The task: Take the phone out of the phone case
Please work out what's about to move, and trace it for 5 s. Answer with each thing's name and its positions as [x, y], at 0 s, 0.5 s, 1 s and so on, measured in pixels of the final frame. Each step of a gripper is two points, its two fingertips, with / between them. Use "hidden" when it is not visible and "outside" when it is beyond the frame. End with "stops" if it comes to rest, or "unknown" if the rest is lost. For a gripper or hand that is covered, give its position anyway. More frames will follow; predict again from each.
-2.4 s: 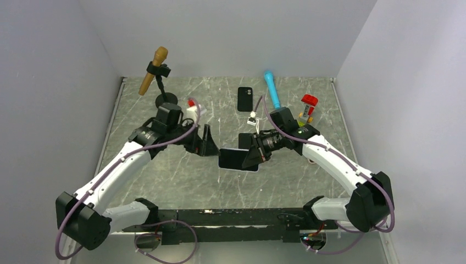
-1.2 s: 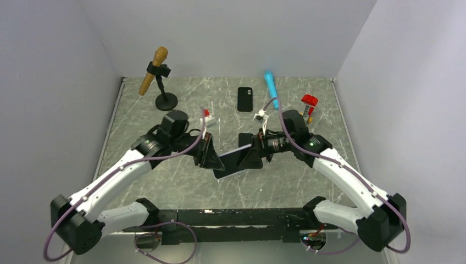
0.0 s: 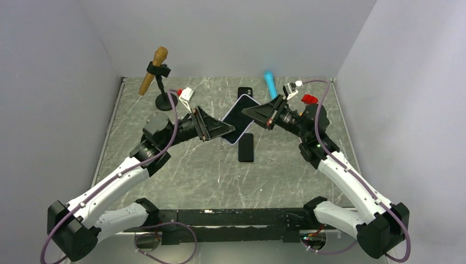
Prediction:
black phone with blue edge: [240, 119] [240, 122] [241, 123] [241, 124] [242, 126] [243, 126] [241, 121] [239, 117] [235, 115] [228, 114] [227, 116]
lavender phone case: [240, 119] [240, 122] [241, 123] [241, 124] [242, 126] [243, 126] [241, 121] [239, 117] [235, 115] [228, 114] [227, 117]
robot's left gripper: [232, 127]/[234, 127] [212, 139]/[216, 140] [221, 143]/[222, 144] [225, 146]/[226, 147] [224, 144]/[225, 145] [224, 142]/[225, 142] [224, 140]/[225, 139] [227, 139]/[228, 138] [232, 143]/[232, 143] [220, 139]/[221, 139] [211, 144]/[221, 138]
robot's right gripper: [243, 110]/[244, 111] [250, 111]/[249, 112] [245, 113]/[245, 114] [246, 114]/[245, 115] [246, 115]/[246, 116] [247, 116]/[246, 117] [245, 111]/[244, 112] [240, 105]/[239, 106] [232, 104]/[232, 104] [221, 103]/[221, 105] [225, 103]/[225, 104]

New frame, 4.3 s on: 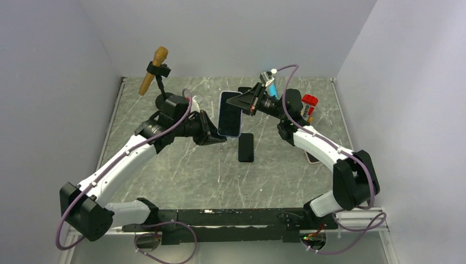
black phone with blue edge: [230, 114] [226, 115] [228, 118] [231, 121] [232, 122] [232, 123] [231, 125] [229, 121] [222, 114] stops
lavender phone case: [230, 114] [226, 115] [228, 118] [231, 122] [232, 123] [232, 124] [231, 126] [229, 122] [222, 116] stops
robot's left gripper: [225, 139]/[226, 139] [216, 142]/[221, 139] [198, 143]/[211, 140] [212, 133]/[216, 128] [221, 136]/[224, 129] [229, 138]/[230, 133] [230, 139]/[230, 138] [229, 134]/[229, 133] [222, 125]/[221, 124] stops
robot's right gripper: [226, 101]/[226, 102] [222, 102]/[222, 104] [225, 108]/[226, 109] [227, 111]/[227, 112] [228, 109]/[228, 111] [225, 112]/[225, 114] [223, 114]/[223, 115] [227, 117]/[227, 124] [233, 129]/[233, 131] [233, 131]/[233, 132] [234, 134]/[233, 135]

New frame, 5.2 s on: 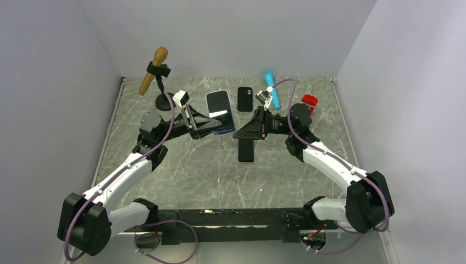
black phone with blue edge: [221, 112] [222, 113] [225, 117] [202, 134] [197, 151] [199, 156] [209, 157] [223, 153] [229, 149] stops
lavender phone case: [221, 113] [222, 114] [213, 97] [220, 113] [223, 107] [225, 99] stops
robot's left gripper: [221, 124]/[221, 123] [223, 125]/[223, 124] [226, 129]/[226, 128] [204, 146]/[205, 145] [197, 165]/[198, 164] [198, 169]/[199, 168] [208, 169]/[209, 168] [222, 162]/[223, 162] [227, 159]/[228, 158] [227, 157]/[228, 156] [220, 159]/[226, 155]
robot's right gripper: [234, 134]/[233, 135] [226, 129]/[226, 130] [213, 110]/[214, 111] [219, 121]/[220, 122] [225, 111]/[226, 111] [224, 106]/[232, 110] [231, 105]/[243, 108] [249, 128]/[263, 130] [259, 136]/[273, 140] [262, 138]/[276, 143] [265, 141]/[279, 147]

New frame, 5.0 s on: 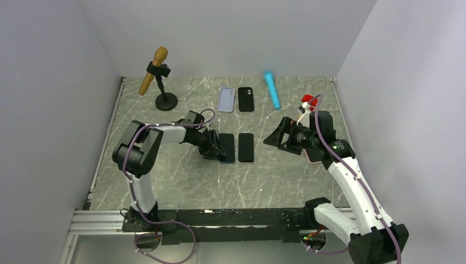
phone in pink case: [312, 147] [312, 147] [312, 147] [312, 147] [309, 147] [305, 148] [304, 148] [304, 147] [304, 150] [300, 161] [270, 158]
robot's left gripper: [220, 159]/[226, 155] [209, 160]/[221, 154] [205, 167]/[218, 163] [206, 165]/[218, 163] [207, 158]/[219, 158] [205, 144]/[219, 144] [204, 146]/[218, 145] [201, 147]/[215, 146] [199, 149]/[213, 147] [201, 152]/[215, 149] [219, 146]/[230, 140]
robot's right gripper: [265, 141]/[279, 147] [276, 139]/[292, 149] [306, 133]/[318, 147] [320, 136]/[328, 153] [313, 132]/[322, 148] [294, 145]/[307, 160] [295, 149]/[310, 162] [296, 143]/[310, 157] [301, 145]/[312, 156] [301, 154]/[313, 166] [278, 140]/[291, 147]

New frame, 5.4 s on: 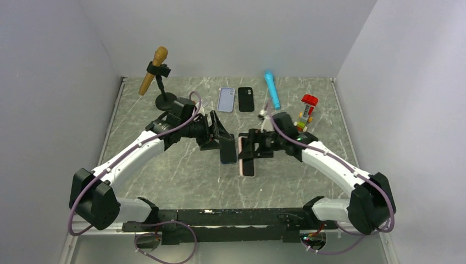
phone in pink case: [247, 156] [232, 161] [227, 158] [230, 152] [236, 154] [238, 153] [242, 137] [244, 129] [245, 127] stops
robot's left gripper: [221, 146]/[232, 139] [219, 146]/[227, 140] [223, 146]/[225, 145] [226, 140]/[227, 140] [238, 141]/[238, 141] [238, 143]/[238, 143] [229, 141]/[234, 142] [230, 149]/[232, 148] [233, 148]/[233, 148] stops
robot's right gripper: [240, 156]/[252, 156] [225, 161]/[237, 159] [217, 158]/[229, 155] [224, 156]/[239, 149] [233, 152]/[235, 150] [236, 150]/[236, 150] [244, 134]/[244, 134] [246, 123]/[246, 123] [246, 122]/[246, 123] [247, 119]/[246, 120] [245, 118]/[244, 119]

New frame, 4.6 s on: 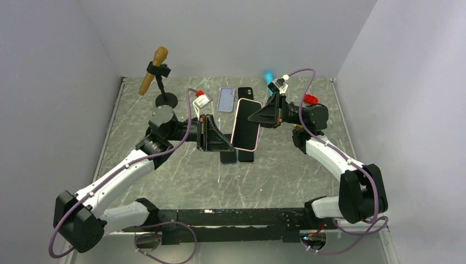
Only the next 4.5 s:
phone in pink case: [246, 125] [244, 125] [235, 123] [226, 114] [231, 115] [235, 115] [240, 116] [238, 116] stops
robot's left gripper: [234, 147]/[234, 147] [234, 148]/[234, 149] [234, 149]/[235, 149] [218, 133]/[218, 133] [212, 137]/[222, 136] [215, 138]/[221, 136] [230, 141]/[231, 134] [234, 139]/[233, 131] [234, 137]/[233, 130] [235, 131]/[235, 131]
robot's right gripper: [247, 118]/[246, 119] [245, 117]/[244, 118] [230, 115]/[229, 115] [222, 103]/[222, 105] [226, 107]/[226, 108] [236, 112]/[237, 114] [236, 108]/[236, 109] stops

